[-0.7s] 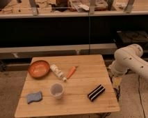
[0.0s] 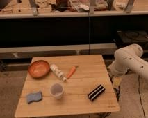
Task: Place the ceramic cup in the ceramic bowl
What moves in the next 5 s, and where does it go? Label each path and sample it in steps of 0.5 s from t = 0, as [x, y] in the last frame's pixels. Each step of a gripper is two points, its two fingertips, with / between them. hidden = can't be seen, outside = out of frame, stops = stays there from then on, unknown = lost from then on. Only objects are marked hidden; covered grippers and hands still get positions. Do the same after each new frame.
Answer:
robot's right gripper: [114, 85]/[110, 69] [114, 85]/[110, 68] [114, 85]/[109, 68] [109, 85]/[104, 68] [105, 85]/[98, 68] [102, 86]/[95, 69] [100, 86]/[91, 69] [98, 86]/[88, 70] [95, 86]/[84, 71] [92, 86]/[79, 72] [89, 86]/[75, 74]

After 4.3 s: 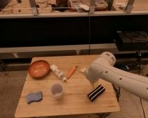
robot's right gripper: [93, 86]/[80, 72] [90, 86]/[76, 73] [88, 87]/[73, 75] [84, 88]/[69, 78] [81, 89]/[65, 80] [79, 90]/[63, 82] [77, 91]/[61, 84] [76, 92]/[60, 86] [75, 93]/[59, 87] [75, 94]/[59, 88] [74, 95]/[58, 90]

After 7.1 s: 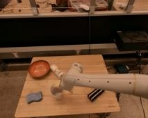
translucent white cup: [57, 91] [57, 91] [57, 91] [58, 91] [58, 91] [58, 90] [58, 87] [57, 83] [56, 80] [53, 78] [51, 76]
robot's right gripper: [70, 92]/[54, 87] [72, 93]/[56, 88] [71, 93]/[55, 89] [68, 93]/[57, 91] [63, 93]/[61, 92] [64, 93]/[60, 92] [62, 89]/[61, 89] [62, 85]/[61, 84] [60, 81]/[59, 81] [58, 79]/[57, 79] [56, 78]/[55, 78]

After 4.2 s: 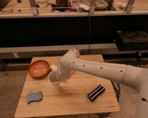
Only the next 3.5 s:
translucent white cup: [55, 78] [52, 77] [50, 76] [48, 75] [46, 74] [45, 72] [43, 71] [40, 70]
robot's right gripper: [60, 80]/[59, 80] [57, 79]/[56, 78] [55, 78]/[54, 77] [54, 77]/[52, 76] [52, 75]/[51, 75] [50, 73]/[49, 73] [48, 72]/[47, 72] [46, 71]/[45, 71]

